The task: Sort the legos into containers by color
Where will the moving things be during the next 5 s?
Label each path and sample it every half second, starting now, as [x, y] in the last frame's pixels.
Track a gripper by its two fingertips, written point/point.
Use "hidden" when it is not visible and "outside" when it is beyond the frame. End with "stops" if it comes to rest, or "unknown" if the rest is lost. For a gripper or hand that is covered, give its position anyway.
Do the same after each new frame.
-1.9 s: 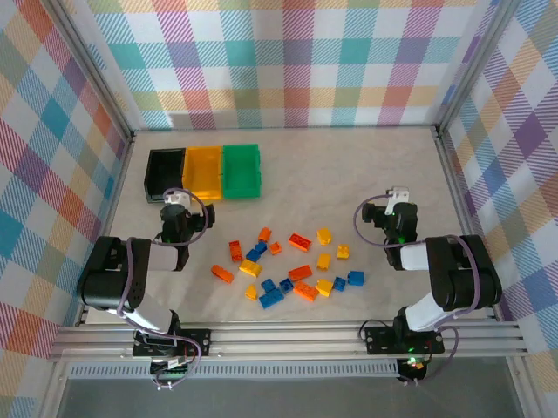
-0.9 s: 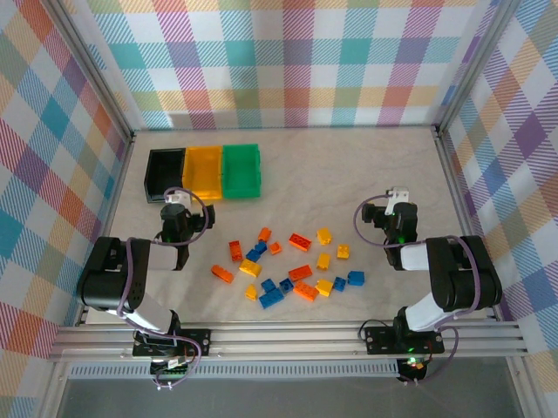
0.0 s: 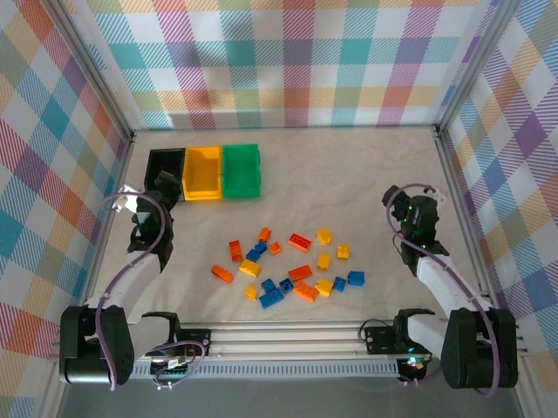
black bin: [165, 175] [165, 175] [169, 177] [174, 178] [202, 183] [224, 195] [233, 194] stops
yellow bin: [202, 172] [202, 172] [207, 174] [212, 175] [242, 183] [263, 193] [272, 193] stops
green bin: [241, 171] [241, 171] [246, 171] [251, 171] [281, 182] [304, 191] [312, 192] stops
robot's left gripper: [146, 202]/[162, 177] [176, 167]/[200, 148] [205, 178]/[226, 172] [222, 180]/[230, 179] [257, 190]/[264, 190] [280, 200]/[286, 199] [291, 200]/[297, 199] [289, 200]/[307, 199] [260, 177]/[294, 171] [230, 228]/[261, 222] [220, 230]/[249, 220]
robot's right gripper: [396, 190]/[420, 207] [370, 176]/[394, 191] [349, 198]/[377, 206] [353, 194]/[382, 202] [355, 194]/[384, 202] [356, 198]/[385, 206] [358, 197]/[387, 206] [358, 198]/[387, 206] [329, 215]/[355, 219] [317, 237]/[338, 235] [319, 235]/[329, 234]

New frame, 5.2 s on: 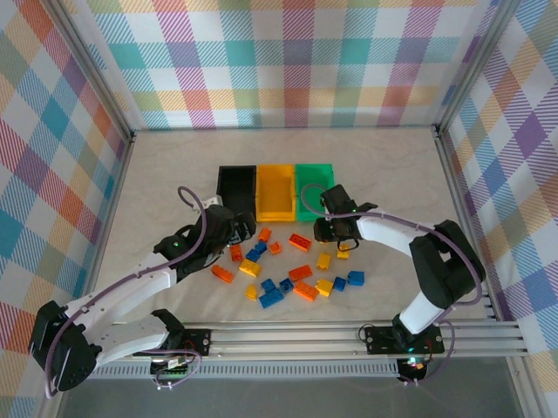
small yellow brick: [324, 236] hidden hidden hidden hidden hidden hidden [315, 185] stops
long orange brick: [235, 251] [235, 251] [235, 251] [235, 251] [235, 251] [235, 243] [235, 222] [236, 202] [238, 196] [241, 193] [242, 192]
robot's left gripper: [217, 229]/[246, 219] [211, 233]/[241, 222] [202, 241]/[230, 227] [224, 244]/[249, 239] [225, 248]/[244, 244] [230, 248]/[239, 246] [219, 200]/[227, 197] [224, 187]/[235, 183] [222, 186]/[249, 174] [223, 236]/[248, 223] [224, 236]/[248, 223]
robot's right gripper: [319, 234]/[327, 233] [313, 191]/[321, 190] [305, 186]/[321, 185] [305, 187]/[327, 187] [309, 195]/[330, 195] [311, 195]/[333, 195] [313, 199]/[335, 198] [314, 203]/[337, 203] [324, 220]/[348, 223] [342, 260]/[367, 266] [345, 274]/[365, 279]

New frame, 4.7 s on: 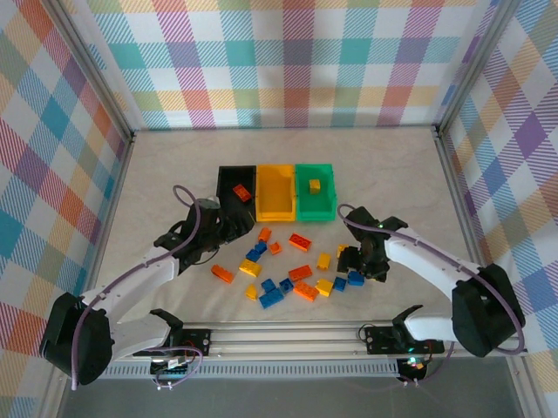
small blue brick: [356, 278] [356, 278] hidden hidden hidden [268, 184] stops
long orange brick: [222, 273] [222, 273] [222, 273] [222, 273] [222, 273] [222, 273] [222, 275] [221, 277] [221, 266] [228, 209] [236, 201]
robot's left gripper: [224, 233]/[248, 220] [223, 235]/[247, 222] [218, 234]/[243, 221] [208, 240]/[233, 226] [206, 247]/[232, 233] [212, 247]/[238, 237] [208, 269]/[230, 256] [214, 279]/[230, 269] [220, 271]/[226, 268] [227, 191]/[233, 189] [226, 189]/[239, 186]
robot's right gripper: [344, 271]/[369, 277] [347, 277]/[363, 280] [341, 254]/[354, 256] [283, 191]/[295, 191] [268, 180]/[285, 179] [271, 185]/[291, 183] [283, 194]/[303, 193] [294, 195]/[314, 195] [297, 194]/[317, 195] [299, 196]/[319, 197] [302, 201]/[324, 203]

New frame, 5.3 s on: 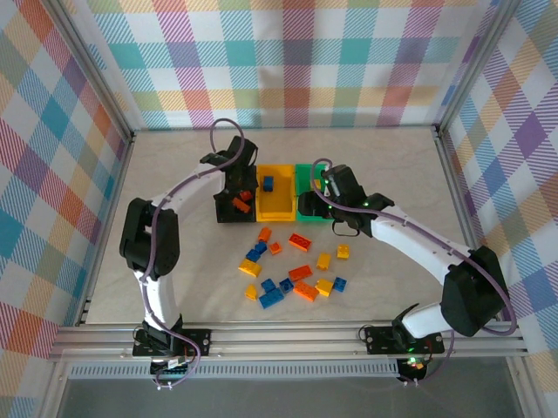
small yellow brick: [343, 252] [343, 252] [343, 252] [332, 229] [321, 205] [310, 199] [310, 204] stops
robot's left gripper: [222, 189]/[246, 182] [220, 215]/[246, 200] [220, 226]/[244, 211] [221, 228]/[245, 213] [225, 234]/[249, 220] [225, 237]/[250, 224] [245, 243]/[266, 240] [249, 245]/[265, 249] [254, 247]/[262, 249] [256, 240]/[262, 241] [267, 190]/[273, 190]
robot's right gripper: [303, 203]/[326, 204] [327, 230]/[351, 233] [335, 246]/[349, 248] [336, 237]/[345, 238] [314, 181]/[323, 182] [305, 179]/[323, 181] [306, 193]/[326, 195] [312, 200]/[332, 202] [314, 200]/[334, 202] [314, 199]/[334, 202] [318, 204]/[339, 207]

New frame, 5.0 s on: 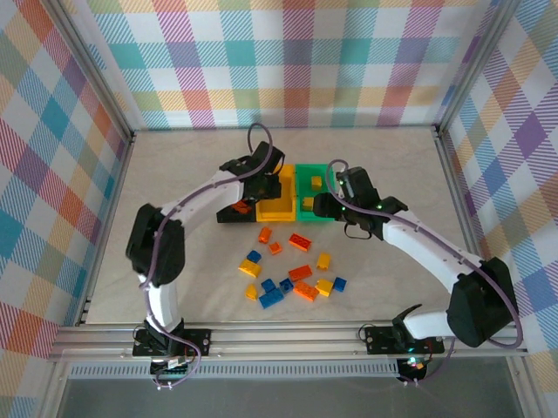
small yellow brick: [323, 261] [323, 261] [323, 261] [323, 261] [324, 261] [324, 260] hidden [320, 190] hidden [322, 190] [322, 190]
robot's left gripper: [267, 191]/[273, 191] [270, 190]/[280, 189] [263, 193]/[292, 190] [240, 227]/[269, 224] [227, 241]/[257, 237] [223, 243]/[252, 237] [223, 246]/[252, 240] [227, 254]/[252, 249] [238, 277]/[262, 278] [241, 292]/[254, 293] [241, 288]/[250, 289]
robot's right gripper: [318, 204]/[338, 207] [320, 210]/[341, 213] [321, 220]/[343, 223] [315, 254]/[337, 256] [317, 260]/[331, 260] [315, 232]/[324, 232] [313, 187]/[322, 187] [305, 184]/[326, 184] [309, 203]/[331, 203] stops

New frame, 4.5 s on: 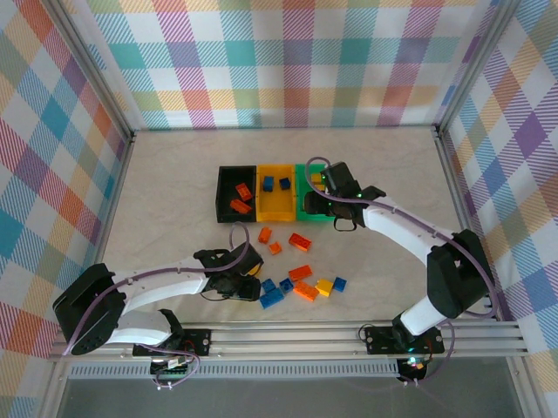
small blue brick: [339, 284] [339, 284] [339, 284] [339, 284] [339, 284] [339, 284] [339, 284] [337, 267] [318, 243] [295, 225] [271, 207]
robot's left gripper: [241, 292]/[254, 293] [241, 287]/[250, 288] [281, 222]/[289, 223] [303, 185]/[311, 186] [295, 192]/[317, 193] [263, 225]/[292, 224] [247, 238]/[275, 236] [240, 239]/[268, 237] [222, 250]/[251, 246] [217, 253]/[246, 247] [241, 247]/[266, 247]
robot's right gripper: [310, 203]/[332, 203] [312, 205]/[334, 205] [325, 214]/[347, 216] [328, 216]/[350, 218] [329, 223]/[350, 225] [333, 262]/[353, 267] [333, 279]/[352, 287] [336, 277]/[346, 281] [291, 202]/[301, 204] [269, 181]/[286, 181] [285, 192]/[304, 193]

